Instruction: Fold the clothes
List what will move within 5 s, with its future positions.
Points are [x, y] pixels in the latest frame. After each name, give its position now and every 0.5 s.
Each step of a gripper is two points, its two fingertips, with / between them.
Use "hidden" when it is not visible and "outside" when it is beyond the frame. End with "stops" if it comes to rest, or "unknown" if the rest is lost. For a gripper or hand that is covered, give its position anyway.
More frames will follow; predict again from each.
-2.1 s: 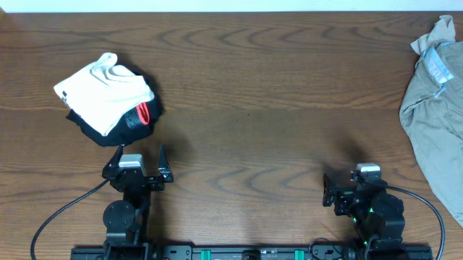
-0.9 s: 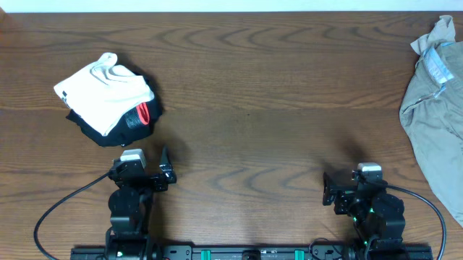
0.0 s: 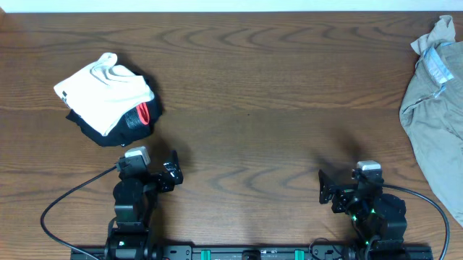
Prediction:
khaki shorts: [443, 121] [443, 121] [443, 121] [443, 121] [443, 121] [443, 121] [443, 121] [441, 121] [394, 121] [351, 123] [317, 126]
light grey shirt: [450, 58] [450, 58] [450, 58] [450, 58] [450, 58] [450, 58] [450, 58] [450, 58] [427, 74] [406, 83] [386, 81]
robot's left gripper: [146, 157]/[176, 152] [137, 137]/[171, 135] [123, 110]/[164, 108] [130, 93]/[171, 94] [159, 105]/[194, 111] [162, 105]/[197, 113] [160, 106]/[195, 114] [160, 108]/[195, 116] [159, 108]/[195, 116] [143, 108]/[182, 115] [142, 110]/[181, 117]
robot's right gripper: [320, 171]/[355, 168] [314, 162]/[346, 153] [312, 138]/[344, 136] [315, 104]/[349, 103] [403, 72]/[430, 90] [437, 68]/[454, 84] [437, 80]/[450, 95] [433, 79]/[433, 79] [351, 49]/[351, 49] [250, 94]/[250, 94] [306, 68]/[320, 70]

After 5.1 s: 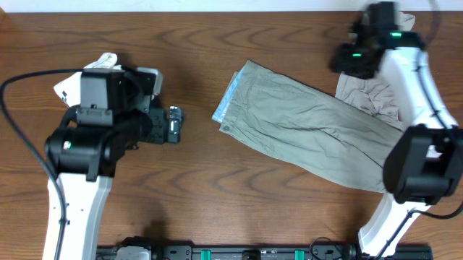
khaki shorts: [310, 127] [310, 127] [310, 127] [309, 132] [303, 140] [295, 143] stops
light grey shirt: [382, 81] [382, 81] [382, 81] [387, 87] [408, 108] [429, 131] stops
robot's left gripper: [147, 110]/[185, 117] [196, 115]/[226, 124] [212, 124]/[239, 132] [224, 133]/[228, 135] [209, 147]/[210, 147] [195, 117]/[211, 121] [188, 103]/[211, 109] stops
robot's right gripper: [332, 66]/[348, 70] [348, 96]/[362, 103] [358, 101]/[360, 102] [366, 106]/[367, 107] [431, 136]/[432, 137] [457, 102]/outside [395, 130]/[395, 130] [441, 171]/[441, 171] [407, 122]/[416, 130] [351, 143]/[351, 143] [335, 107]/[335, 107]

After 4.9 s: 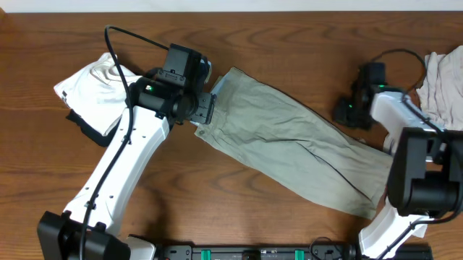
khaki shorts: [295, 143] [295, 143] [295, 143] [294, 141] [299, 123] [300, 119] [300, 119] [300, 119] [300, 119] [294, 118] [287, 117]
robot's left gripper: [188, 101]/[212, 107] [186, 103]/[212, 110] [186, 98]/[215, 106] [186, 98]/[215, 106] [186, 99]/[214, 107] [195, 86]/[224, 96] [218, 69]/[242, 80] [222, 72]/[239, 79] [222, 77]/[239, 83] [217, 73]/[235, 79] [234, 78]/[239, 79]
robot's right gripper: [340, 118]/[340, 118] [325, 101]/[340, 106] [341, 119]/[360, 126] [324, 150]/[324, 150] [328, 98]/[330, 99] [323, 80]/[342, 87] [327, 95]/[349, 103] [330, 100]/[352, 107] stops

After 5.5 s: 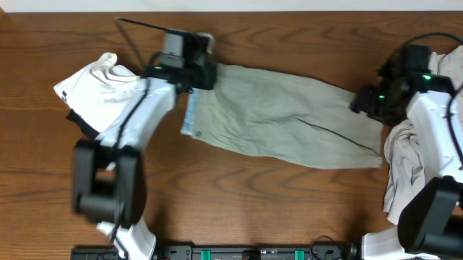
khaki shorts: [281, 116] [265, 113] [265, 113] [265, 112] [274, 96] [284, 80] [281, 84] [275, 94] [294, 84] [289, 91] [288, 91]
robot's left gripper: [213, 70]/[213, 70] [200, 71]/[200, 71] [199, 71]/[200, 72] [199, 72]/[200, 72] [191, 60]/[192, 61] [172, 50]/[173, 50] [150, 58]/[151, 58] [137, 48]/[138, 48] [190, 51]/[192, 52] [149, 15]/[151, 16] outside/[203, 0]
robot's right gripper: [352, 106]/[373, 114] [374, 115]/[388, 123] [356, 106]/[364, 110] [351, 103]/[355, 105] [368, 82]/[368, 82] [416, 58]/[416, 58] [443, 56]/[443, 56] outside outside outside [459, 23]/[460, 23]

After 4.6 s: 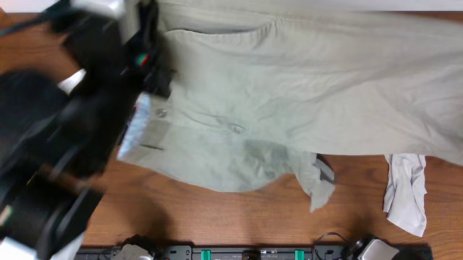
khaki shorts: [288, 92] [286, 90] [276, 87] stops
robot's left gripper: [152, 7]/[153, 7] [204, 1]/[206, 1] [162, 9]/[197, 16] [112, 51]/[161, 59] [160, 99]/[194, 105] [176, 122]/[203, 126] stops
robot's right gripper: outside [440, 16]/[445, 19] [401, 34]/[416, 43] [412, 44]/[436, 53] [368, 84]/[395, 89] [310, 142]/[327, 139] [307, 166]/[325, 162] [327, 175]/[327, 175] [342, 136]/[351, 136] [312, 165]/[332, 162] [314, 165]/[329, 164]

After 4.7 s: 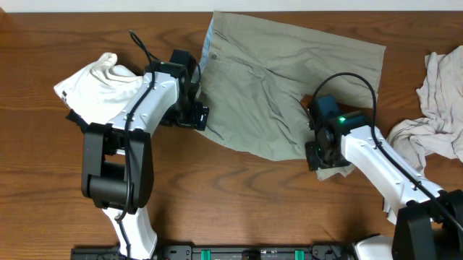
khaki shorts: [276, 87] [276, 87] [276, 87] [283, 89] [288, 92] stops
light grey shirt: [428, 136] [428, 136] [428, 136] [428, 136] [428, 136] [428, 136] [428, 136] [432, 137] [439, 137] stops
robot's right gripper: [313, 163]/[330, 161] [318, 167]/[331, 166] [328, 166]/[328, 166] [370, 113]/[370, 113] [369, 101]/[372, 102] [373, 125]/[401, 138] [384, 138]/[389, 142] [421, 175]/[421, 175] [391, 147]/[399, 160] [363, 145]/[374, 155] [380, 152]/[383, 155]

